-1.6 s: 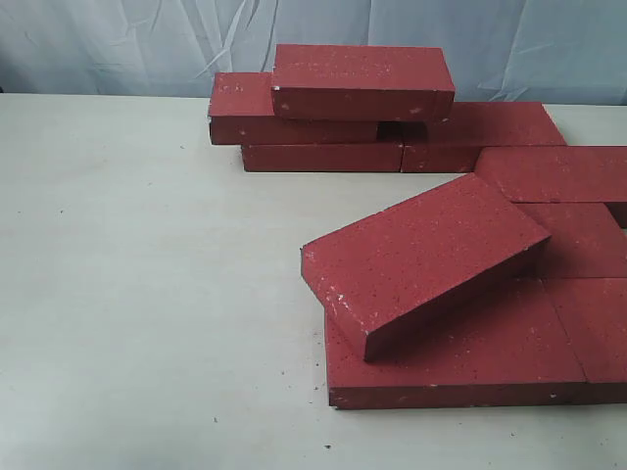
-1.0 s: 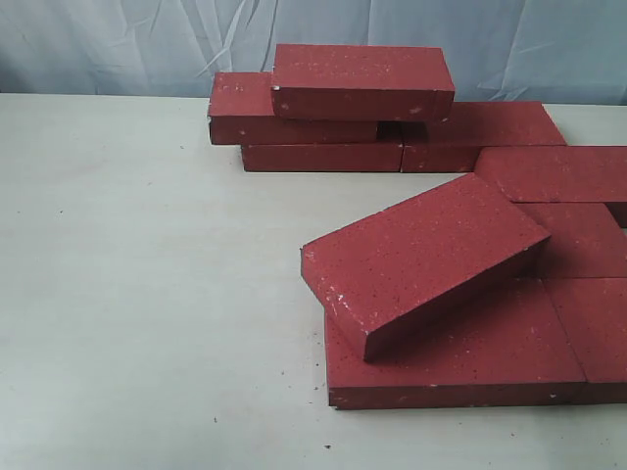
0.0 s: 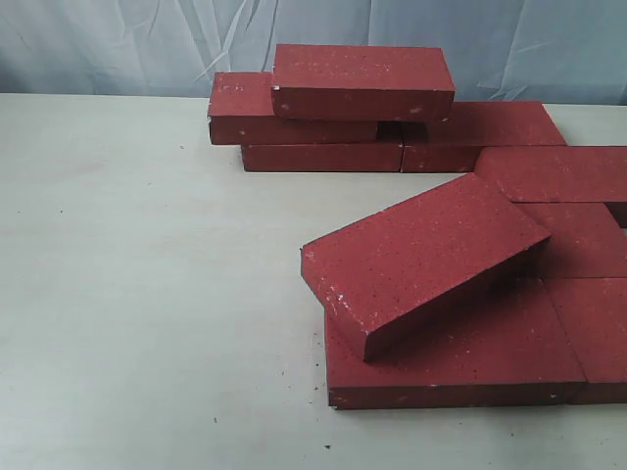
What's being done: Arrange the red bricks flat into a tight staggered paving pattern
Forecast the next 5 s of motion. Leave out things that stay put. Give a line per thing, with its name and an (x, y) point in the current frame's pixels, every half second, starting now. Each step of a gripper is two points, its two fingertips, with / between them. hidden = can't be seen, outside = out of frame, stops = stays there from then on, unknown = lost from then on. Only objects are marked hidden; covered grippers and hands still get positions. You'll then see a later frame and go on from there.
red brick: (422, 258) (422, 258) (422, 258) (422, 258) (422, 258) (422, 258) (422, 258) (420, 235) (373, 206) (313, 178) (281, 196)
robot's left gripper: outside (47, 121)/(48, 121) (171, 245)/(172, 245) (284, 305)/(284, 305) (308, 342)/(308, 342) (328, 332)/(329, 332) (333, 326)/(333, 326) (333, 305)/(334, 305) (274, 250)/(275, 251) (199, 206)/(199, 207) (178, 213)/(179, 213)
robot's right gripper: outside outside (603, 133)/(603, 133) (566, 177)/(566, 177) (533, 203)/(533, 203) (522, 212)/(522, 212) (517, 221)/(517, 221) (513, 196)/(513, 196) (477, 172)/(477, 172) (420, 170)/(420, 170) (382, 197)/(382, 197)

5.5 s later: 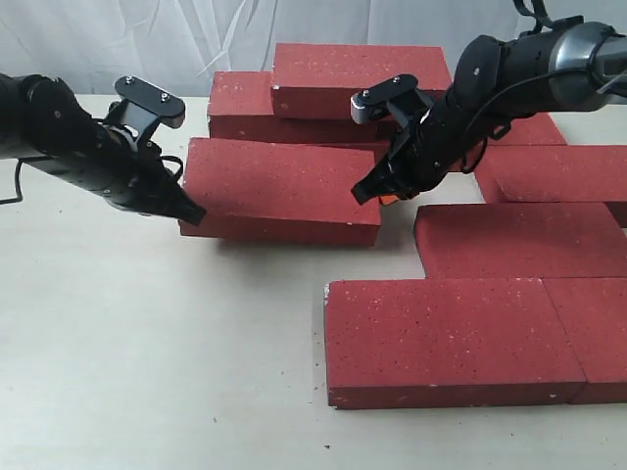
red brick: (281, 192) (275, 210) (275, 210) (275, 210) (277, 205) (277, 199) (275, 197) (275, 197) (280, 196) (287, 193) (295, 192)
robot's left gripper: (180, 203)/(181, 203) (130, 207)/(131, 207) (135, 219)/(135, 219) (151, 231)/(151, 231) (166, 229)/(167, 229) (181, 207)/(181, 207) (180, 188)/(181, 189) (150, 188)/(150, 188) (182, 214)/(183, 214) (200, 205)/(200, 206) (200, 204)/(200, 204)
robot's right gripper: (379, 201)/(379, 201) (367, 201)/(367, 201) (299, 252)/(299, 252) (293, 245)/(293, 245) (296, 233)/(296, 233) (297, 224)/(297, 224) (298, 222)/(298, 222) (294, 231)/(294, 231) (293, 236)/(293, 236) (293, 227)/(293, 227) (296, 223)/(296, 223)

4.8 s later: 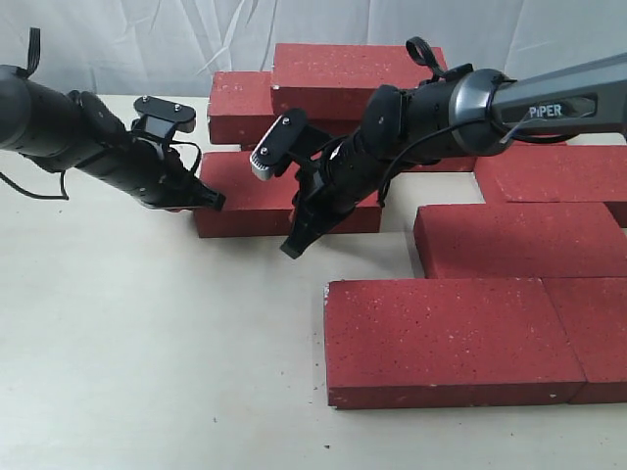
red brick: (288, 192) (307, 192) (313, 191) (324, 189) (328, 187) (328, 187) (331, 188) (343, 190) (346, 191) (346, 191) (356, 190)
robot's left gripper: (199, 204)/(200, 205) (216, 203)/(216, 203) (217, 199)/(217, 199) (221, 199)/(222, 199) (238, 202)/(238, 202) (238, 202)/(238, 202) (244, 205)/(244, 205) (252, 208)/(252, 208) (229, 200)/(229, 200) (241, 185)/(241, 185) (246, 194)/(247, 194)
robot's right gripper: (296, 223)/(296, 223) (296, 223)/(296, 223) (306, 219)/(306, 219) (307, 218)/(307, 218) (317, 222)/(317, 222) (320, 223)/(320, 223) (346, 229)/(346, 229) (345, 226)/(345, 226) (345, 218)/(345, 218) (378, 197)/(378, 197) (384, 191)/(384, 191)

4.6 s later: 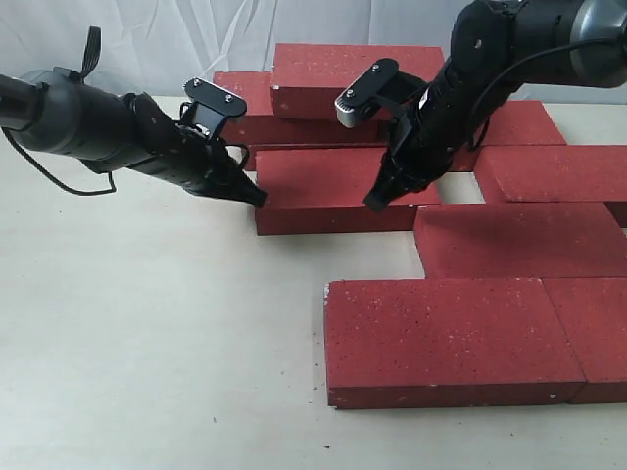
red brick: (346, 191) (358, 190) (371, 189) (384, 189) (389, 189) (396, 189) (401, 189) (406, 188) stops
robot's left gripper: (241, 185)/(241, 185) (257, 197)/(257, 197) (279, 199)/(279, 199) (298, 201)/(299, 201) (303, 201)/(303, 201) (310, 200)/(311, 200) (316, 201)/(316, 201) (325, 201)/(325, 201) (308, 204)/(308, 204) (278, 173)/(278, 173) (187, 52)/(187, 52)
robot's right gripper: (384, 197)/(384, 197) (384, 191)/(384, 191) (384, 191)/(384, 191) (390, 191)/(390, 191) (449, 159)/(449, 159) (476, 155)/(476, 155) (474, 153)/(474, 153) (473, 150)/(473, 150) (472, 149)/(472, 149) (459, 153)/(459, 153) (484, 59)/(484, 59)

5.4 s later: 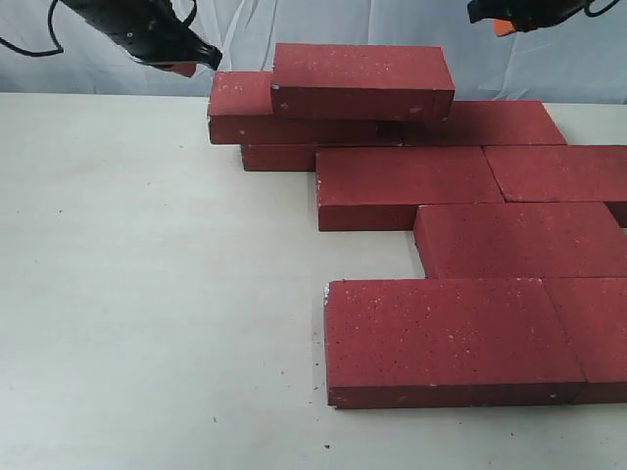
red brick: (362, 83) (362, 83) (364, 83) (364, 75) (358, 51) (320, 89) (270, 148) (222, 204) (200, 225) (198, 236) (200, 251)
robot's left gripper: (196, 71)/(196, 71) (236, 85)/(237, 85) (267, 89)/(268, 89) (276, 87)/(277, 87) (258, 46)/(258, 46) (226, 75)/(226, 75) (174, 142)/(174, 142) (115, 212)/(116, 212) (100, 218)/(100, 218) (94, 237)/(94, 238) (58, 216)/(58, 217)
robot's right gripper: (496, 35)/(496, 35) (474, 77)/(474, 77) (452, 89)/(452, 89) (450, 76)/(450, 76) (452, 47)/(452, 47) (444, 81)/(444, 81) (396, 155)/(396, 155) (335, 205)/(335, 205) (307, 249)/(307, 249) (310, 241)/(310, 241) (329, 230)/(329, 230)

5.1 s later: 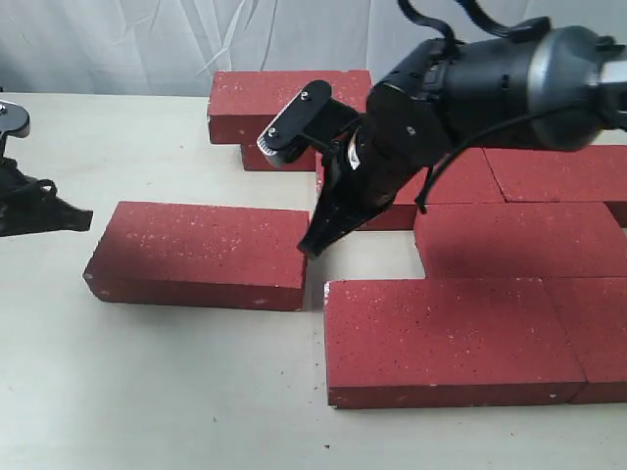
red brick: (201, 255) (201, 255) (201, 255) (198, 261) (197, 263) (198, 263) (199, 263) (203, 264) (211, 265) (216, 264) (216, 259)
robot's left gripper: (54, 202)/(54, 203) (36, 223)/(36, 223) (83, 237)/(83, 237) (87, 238)/(88, 238) (86, 252)/(87, 252) (96, 264)/(97, 264) (102, 260)/(103, 260) (105, 258)/(105, 258) (119, 252)/(119, 252) (126, 257)/(126, 257) (125, 248)/(126, 248)
robot's right gripper: (336, 214)/(336, 214) (274, 272)/(274, 272) (261, 296)/(261, 296) (267, 266)/(267, 266) (328, 227)/(328, 227) (323, 229)/(323, 229) (319, 235)/(319, 235) (319, 246)/(319, 246) (321, 251)/(321, 251) (329, 255)/(329, 255) (345, 248)/(345, 248)

